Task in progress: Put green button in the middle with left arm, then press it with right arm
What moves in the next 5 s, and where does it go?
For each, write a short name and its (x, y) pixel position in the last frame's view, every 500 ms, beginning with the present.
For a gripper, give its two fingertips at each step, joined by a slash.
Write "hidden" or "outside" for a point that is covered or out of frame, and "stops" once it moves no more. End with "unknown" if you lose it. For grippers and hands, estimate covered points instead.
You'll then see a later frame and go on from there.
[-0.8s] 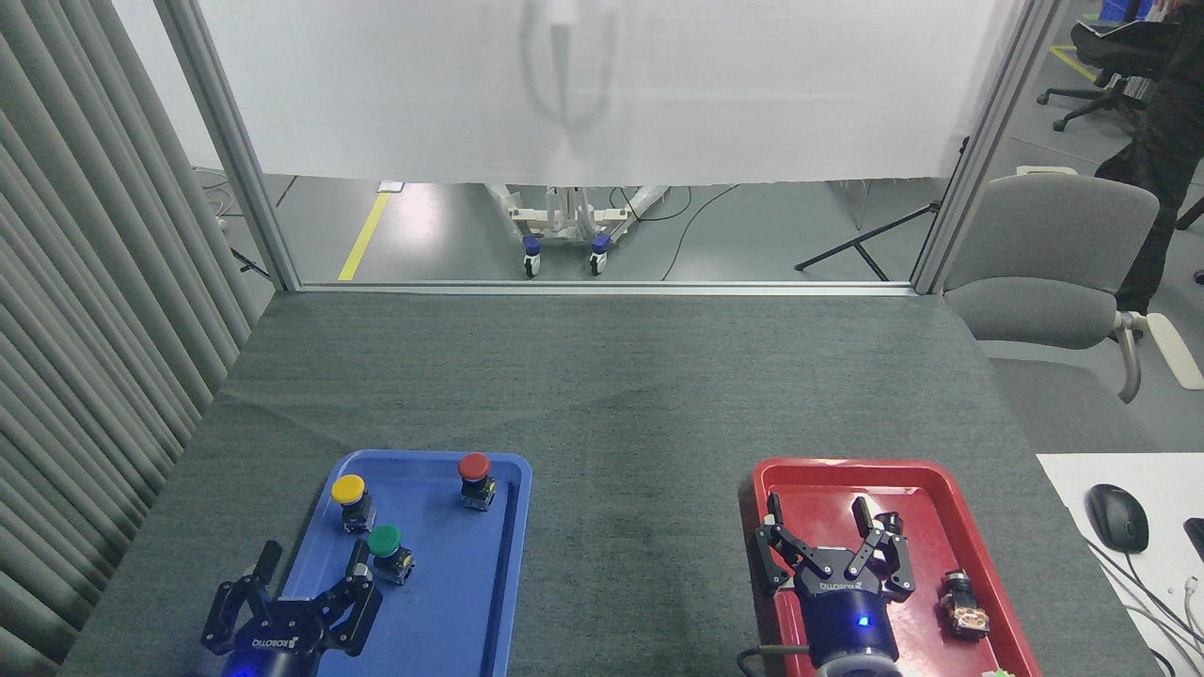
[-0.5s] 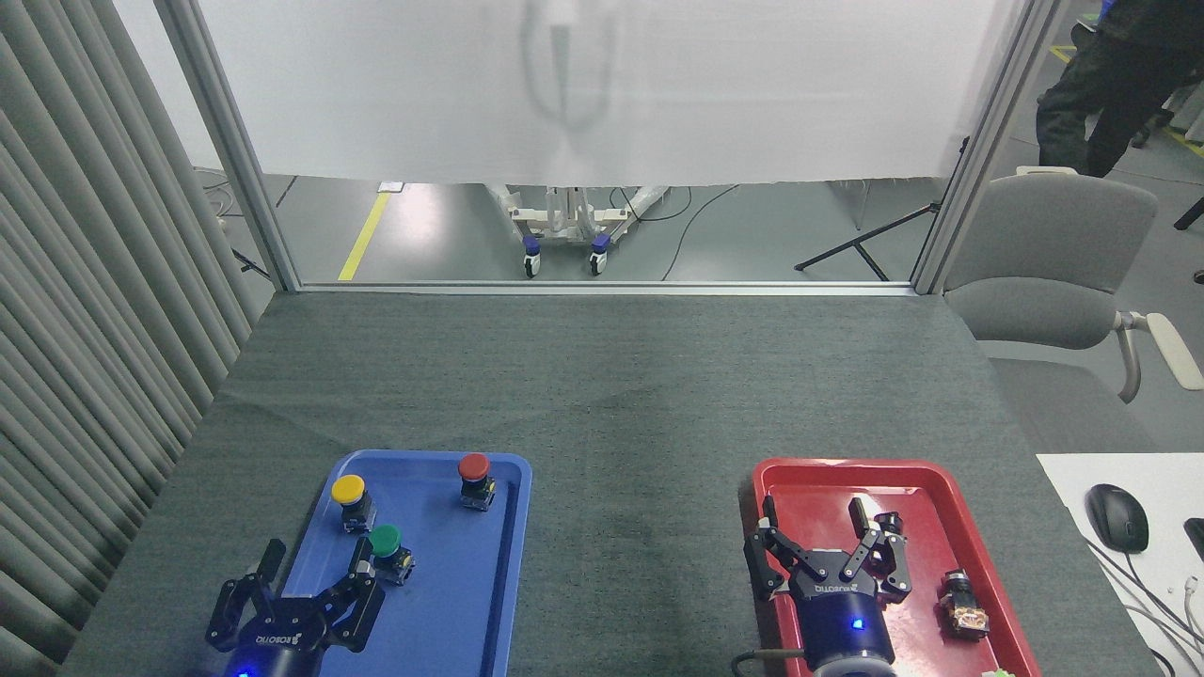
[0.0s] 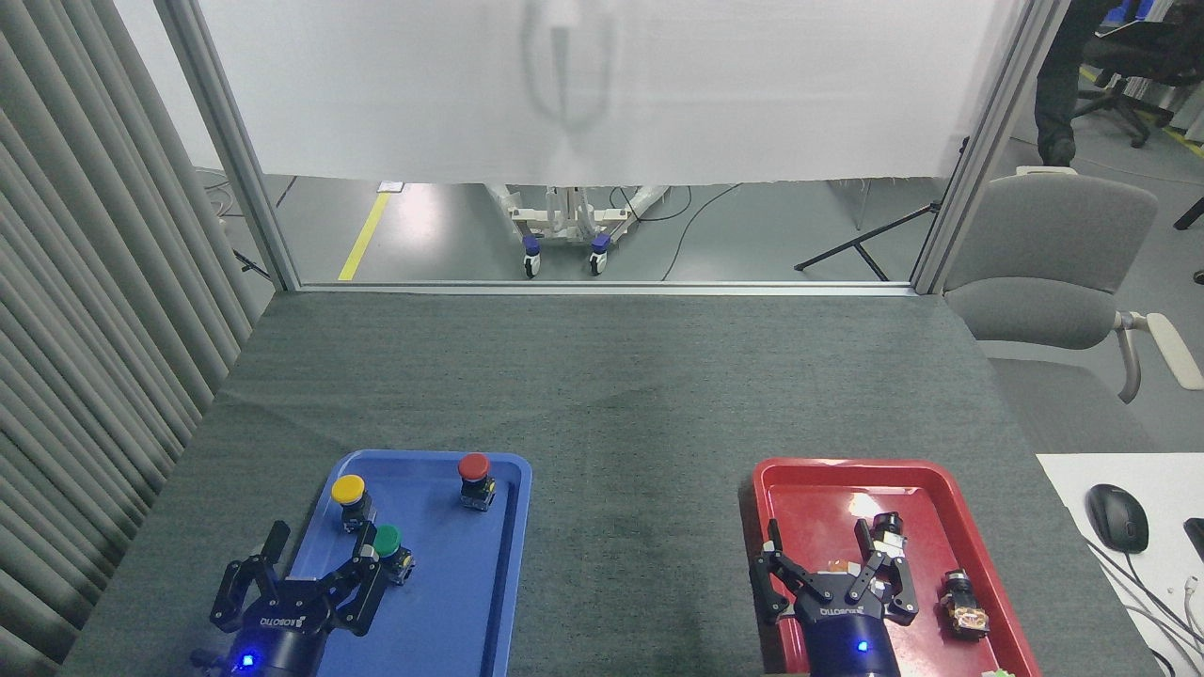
green push button: (389, 553) (389, 553) (389, 553) (389, 553) (389, 553) (389, 553) (389, 553) (388, 553) (399, 541) (503, 517) (632, 538)
robot's left gripper: (286, 518)/(365, 517) (297, 523)/(374, 525) (299, 528)/(376, 530) (307, 529)/(382, 531) (316, 533)/(389, 538) (319, 555)/(389, 563) (346, 547)/(411, 560) (367, 538)/(418, 548) (403, 541)/(403, 541) (530, 491)/(530, 491) (658, 526)/(658, 526)

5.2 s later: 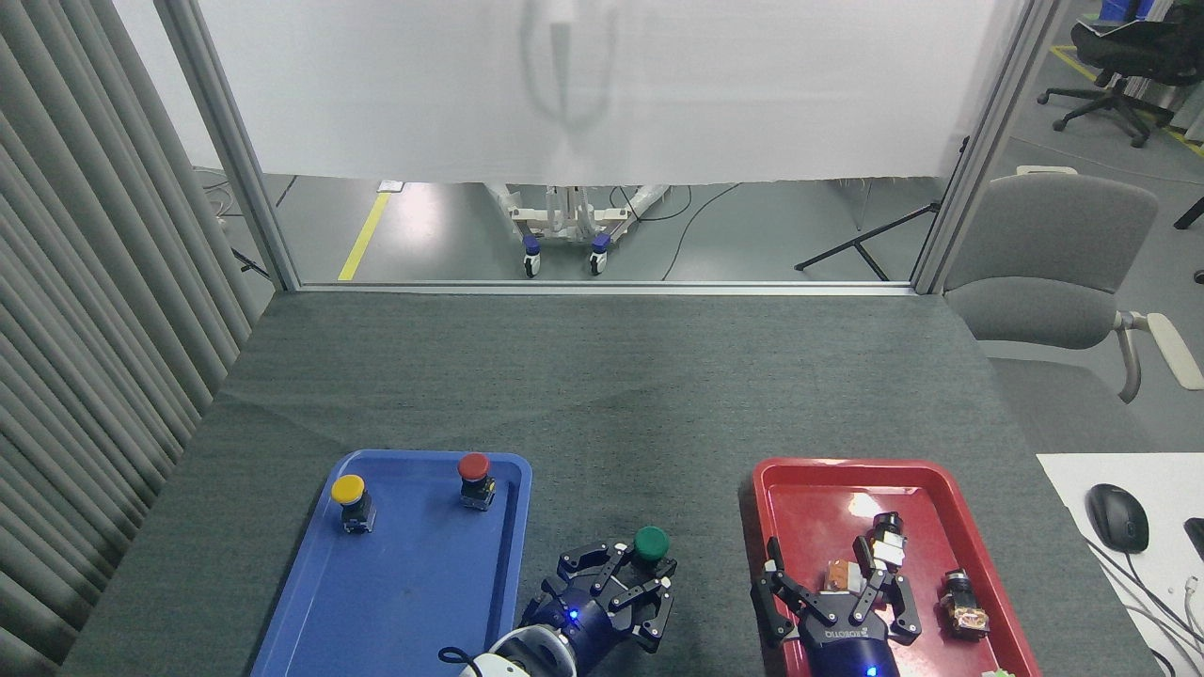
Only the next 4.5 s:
robot's left gripper: (655, 540)/(662, 545) (622, 521)/(682, 563) (527, 498)/(599, 529) (337, 518)/(416, 517) (292, 542)/(374, 540) (272, 534)/(355, 536) (259, 520)/(343, 528) (248, 524)/(334, 535) (238, 529)/(324, 539) (222, 530)/(310, 537)
robot's right gripper: (855, 540)/(776, 542) (848, 537)/(776, 538) (807, 528)/(784, 528) (741, 523)/(741, 523) (672, 526)/(672, 526) (652, 534)/(652, 534) (652, 540)/(652, 540) (736, 492)/(661, 508) (821, 534)/(742, 541) (860, 560)/(780, 561)

